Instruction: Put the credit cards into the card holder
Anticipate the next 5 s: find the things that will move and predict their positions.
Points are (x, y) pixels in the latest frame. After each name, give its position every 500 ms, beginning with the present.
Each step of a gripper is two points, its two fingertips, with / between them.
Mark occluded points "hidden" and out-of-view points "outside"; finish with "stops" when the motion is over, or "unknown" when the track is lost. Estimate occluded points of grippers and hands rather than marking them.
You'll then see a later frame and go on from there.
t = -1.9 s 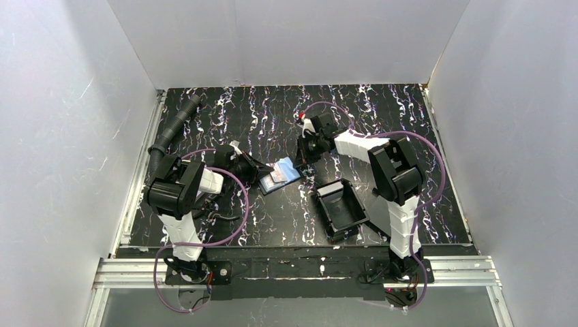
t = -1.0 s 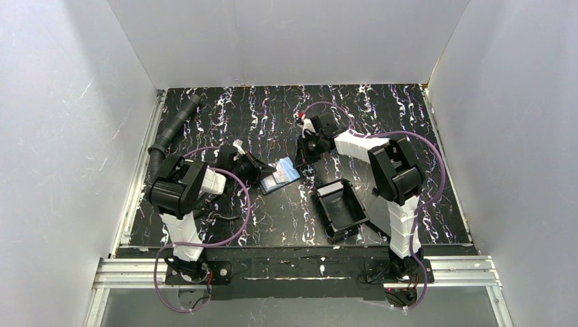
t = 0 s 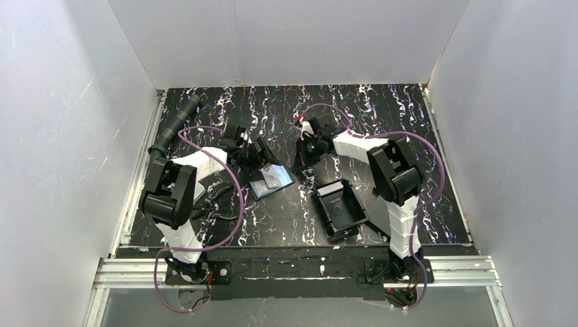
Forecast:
robot's right gripper: (294, 169)/(294, 169) (287, 170)/(289, 169) stops

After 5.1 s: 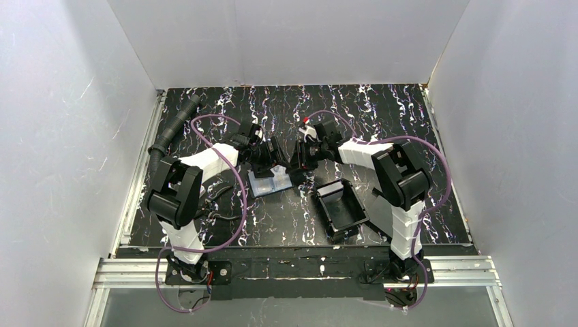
robot's left gripper: (276, 174)/(290, 167) (271, 179)/(285, 172) (276, 178)/(281, 176) stops

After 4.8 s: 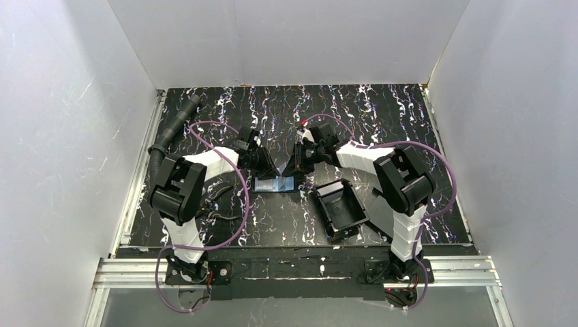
silver credit card: (281, 174) (278, 174) (274, 173) (268, 175) (266, 176) stops
robot's left gripper: (277, 177)/(280, 175) (273, 175)/(278, 173) (268, 177)/(271, 176) (266, 182)/(268, 181) (261, 181)/(263, 180) (260, 181)/(263, 179) (249, 181)/(254, 178) (245, 181)/(257, 172) (254, 183)/(261, 177) (252, 184)/(262, 176) (245, 171)/(261, 164)
robot's right gripper: (282, 174)/(284, 175) (283, 173)/(283, 173) (280, 174)/(280, 174) (271, 175)/(275, 175) (266, 176)/(271, 177) (266, 176)/(276, 177) (271, 174)/(279, 174) (270, 173)/(277, 174) (267, 177)/(274, 178) (266, 178)/(274, 180) (300, 157)/(323, 156)

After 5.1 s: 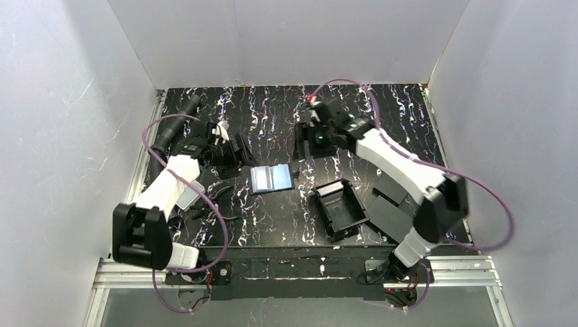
robot's left gripper: (243, 173)/(259, 165) (278, 166)/(296, 164) (282, 163)/(299, 162) (283, 164)/(300, 163) (284, 165)/(300, 164) (284, 165)/(300, 165) (284, 168)/(300, 167) (284, 168)/(300, 168) (284, 169)/(300, 169) (288, 172)/(303, 170) (290, 177)/(305, 173)
robot's right gripper: (294, 158)/(314, 157) (325, 180)/(347, 194) (321, 175)/(339, 192) (322, 178)/(339, 196) (321, 178)/(336, 195) (323, 180)/(336, 195) (324, 181)/(336, 193) (327, 182)/(335, 190) (326, 180)/(337, 192) stops

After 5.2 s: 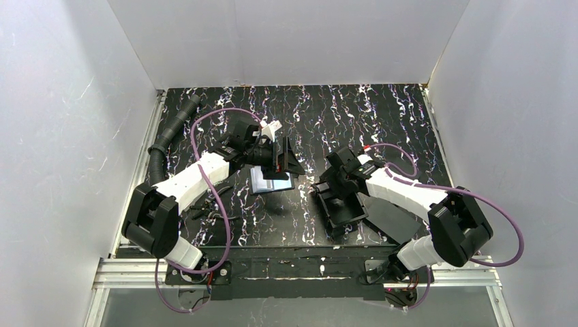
silver credit card: (330, 186) (329, 186) (329, 185) (329, 185) (330, 185) (331, 186) (329, 182) (322, 165) (310, 136) (291, 152) (280, 169)
black open box: (340, 205) (340, 205) (340, 204) (341, 203) (341, 202) (340, 199) (340, 195) stops
robot's left gripper: (290, 177)/(305, 173) (290, 177)/(305, 173) (290, 179)/(304, 175) (291, 179)/(305, 175) (292, 179)/(306, 175) (292, 179)/(307, 175) (292, 179)/(306, 175) (292, 181)/(306, 177) (291, 182)/(305, 177) (258, 168)/(275, 162) (249, 180)/(267, 176)
robot's right gripper: (323, 180)/(333, 192) (327, 181)/(333, 189) (326, 179)/(336, 191) (320, 175)/(336, 194) (320, 177)/(334, 193) (324, 179)/(333, 189) (328, 177)/(332, 182) (331, 180)/(332, 181) (334, 180)/(334, 180) (297, 134)/(297, 134) (287, 166)/(287, 166)

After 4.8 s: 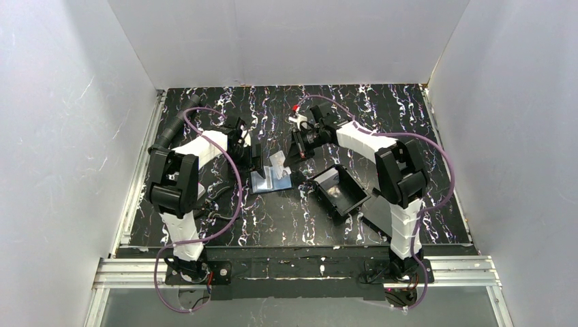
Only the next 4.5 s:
silver credit card: (279, 164) (282, 176) (282, 179) (281, 178) (280, 179) (282, 182) (280, 180) stops
robot's right gripper: (285, 165)/(285, 165) (286, 176)/(286, 176) (285, 180)/(285, 180) (284, 177)/(284, 177) (283, 178)/(283, 178) (285, 183)/(285, 183) (281, 179)/(281, 179) stops

